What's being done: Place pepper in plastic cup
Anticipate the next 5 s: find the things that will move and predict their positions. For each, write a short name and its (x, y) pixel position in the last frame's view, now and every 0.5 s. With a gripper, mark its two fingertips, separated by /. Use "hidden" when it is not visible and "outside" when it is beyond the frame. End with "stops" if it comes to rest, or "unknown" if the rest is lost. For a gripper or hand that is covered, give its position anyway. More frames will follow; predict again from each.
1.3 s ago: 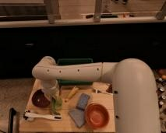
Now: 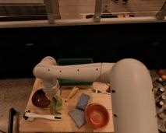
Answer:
robot gripper: (51, 101)/(58, 100) (50, 100)/(57, 99) (50, 100)/(57, 99) (44, 98)/(61, 98) (41, 97)/(63, 97) stops

